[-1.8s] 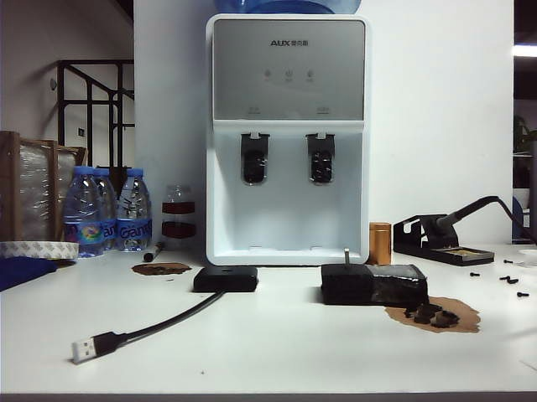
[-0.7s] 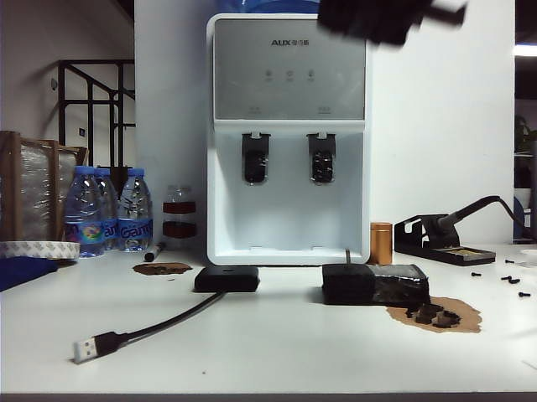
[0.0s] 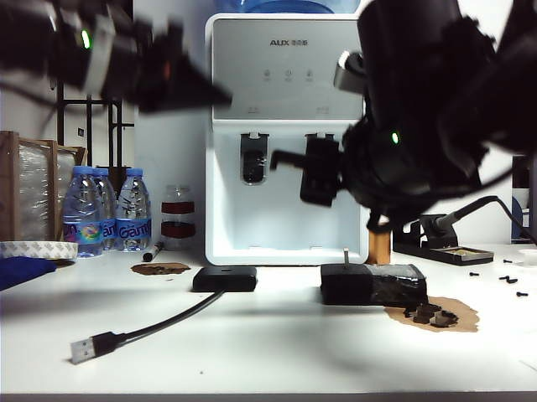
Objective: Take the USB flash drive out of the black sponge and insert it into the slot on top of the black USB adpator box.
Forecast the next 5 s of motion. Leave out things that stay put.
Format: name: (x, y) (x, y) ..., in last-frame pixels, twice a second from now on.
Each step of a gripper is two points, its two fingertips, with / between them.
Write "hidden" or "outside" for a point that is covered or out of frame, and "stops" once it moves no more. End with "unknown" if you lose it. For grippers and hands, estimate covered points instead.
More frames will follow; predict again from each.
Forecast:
silver USB flash drive: (347, 260) (347, 260) hidden hidden hidden hidden hidden hidden (304, 56) (313, 31) hidden
black taped sponge block: (374, 285) (374, 285) (370, 284) (367, 284) (362, 284) (356, 282) (354, 281) (356, 281) (356, 281) (357, 281) (419, 285)
robot's left gripper: (226, 96)/(226, 96) (251, 170)/(251, 170) (318, 220)/(318, 220) (327, 235)/(327, 235) (331, 247)/(331, 247) (330, 243)/(330, 243) (333, 241)/(333, 241) (323, 248)/(323, 248) (287, 186)/(287, 186) (297, 271)/(297, 271) (358, 276)/(358, 276)
robot's right gripper: (319, 188)/(355, 194) (314, 235)/(349, 238) (312, 239)/(346, 239) (319, 250)/(350, 251) (329, 258)/(333, 258) (326, 238)/(331, 237) (324, 226)/(328, 225) (372, 163)/(377, 163) (311, 57)/(316, 59) (303, 40)/(305, 44) outside

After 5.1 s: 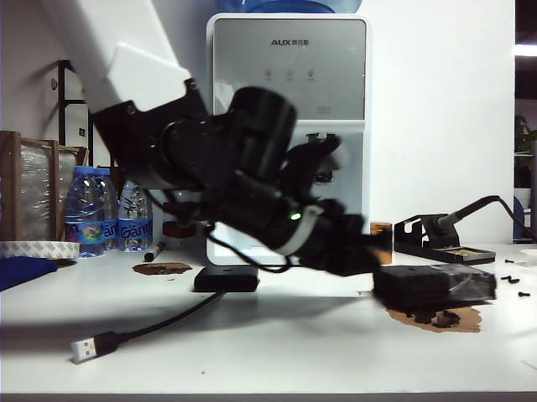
silver USB flash drive: hidden hidden hidden hidden (229, 147) (230, 227) (228, 252) (231, 252) (226, 253) (232, 254) (234, 254)
robot's left gripper: (381, 264)/(381, 264) (338, 230)/(338, 230) (192, 130)/(192, 130) (117, 40)/(117, 40) (91, 83)/(91, 83) (53, 91)/(53, 91) (68, 82)/(68, 82) (69, 81)/(69, 81) (71, 77)/(71, 77) (77, 75)/(77, 75) (77, 75)/(77, 75)
robot's right gripper: outside outside outside outside (210, 137)/(211, 138) (215, 238)/(216, 237) (211, 247)/(212, 246) (220, 244)/(220, 243) (211, 255)/(211, 254) (224, 256)/(224, 255) (223, 256)/(224, 255)

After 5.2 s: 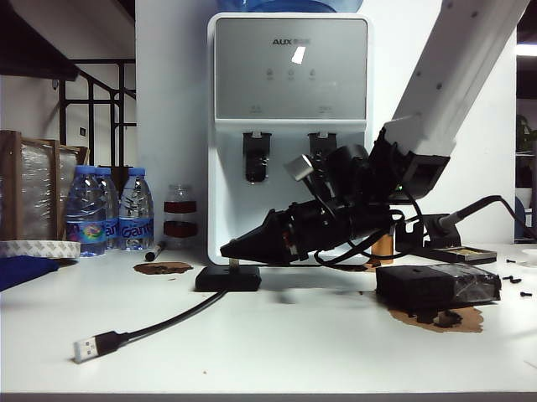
robot's left gripper: (77, 75)/(77, 75) (81, 75)/(81, 75) (84, 74)/(84, 74) (79, 96)/(79, 96) (74, 105)/(74, 105) (74, 105)/(74, 105) (76, 102)/(76, 102) (82, 95)/(82, 95) (63, 57)/(63, 57) outside outside
robot's right gripper: (222, 257)/(223, 255) (215, 258)/(216, 256) (215, 260)/(215, 259) (215, 262)/(215, 262) (219, 275)/(220, 274) (219, 276)/(219, 275) (219, 272)/(224, 266) (233, 196)/(244, 195) (307, 96)/(312, 96) (488, 69)/(490, 69) outside

